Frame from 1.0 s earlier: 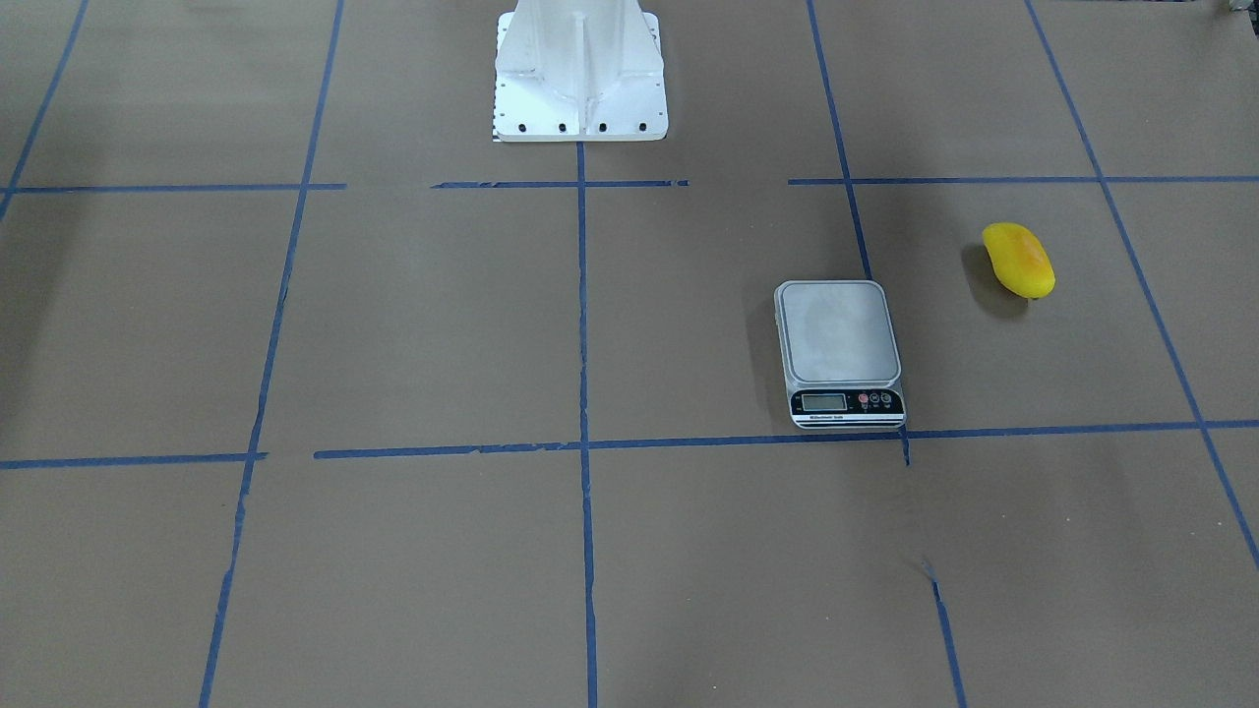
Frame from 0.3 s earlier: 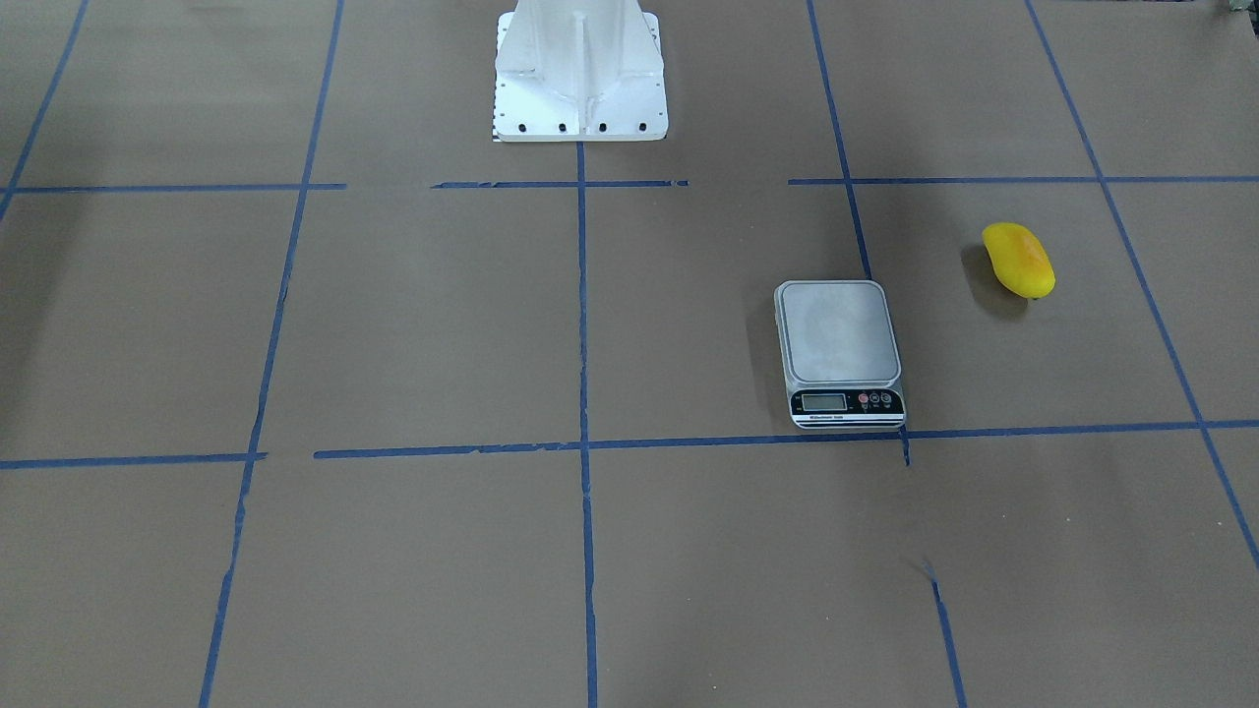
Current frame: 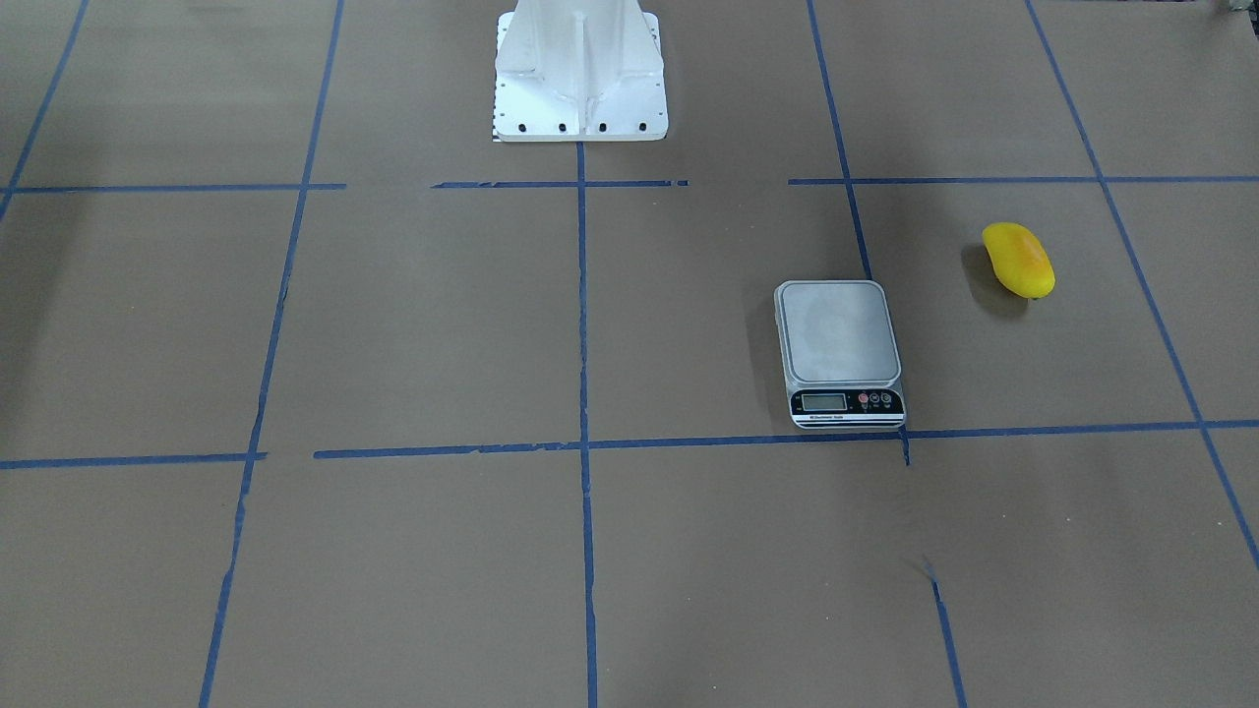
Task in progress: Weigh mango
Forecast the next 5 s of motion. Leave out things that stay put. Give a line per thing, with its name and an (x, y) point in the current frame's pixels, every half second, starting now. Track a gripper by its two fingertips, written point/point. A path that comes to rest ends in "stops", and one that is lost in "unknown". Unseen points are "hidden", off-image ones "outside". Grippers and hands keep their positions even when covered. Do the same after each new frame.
yellow mango: (1019, 260) (1019, 260) (1018, 259) (1013, 259) (1009, 258) (1005, 257) (1000, 256) (972, 270) (939, 288) (904, 306) (868, 324)
robot's left gripper: outside outside (1188, 266)/(1123, 272) (1073, 263)/(1017, 271) (1042, 269)/(987, 278) (1034, 270)/(980, 279) (1019, 267)/(967, 274) (995, 265)/(956, 267) (945, 313)/(902, 315) (900, 340)/(855, 344) (876, 347)/(830, 350)

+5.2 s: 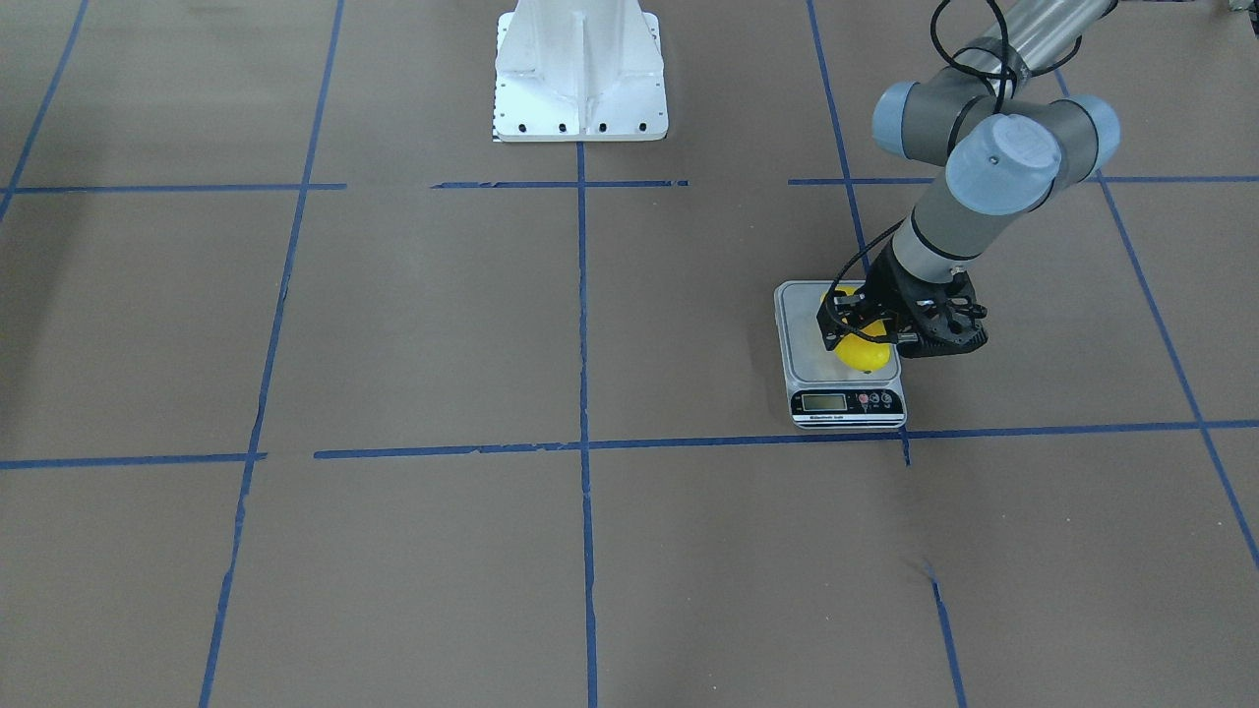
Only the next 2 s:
robot's left gripper: (872, 345)/(825, 349) (890, 335)/(825, 342) (1097, 336)/(1013, 335) outside outside

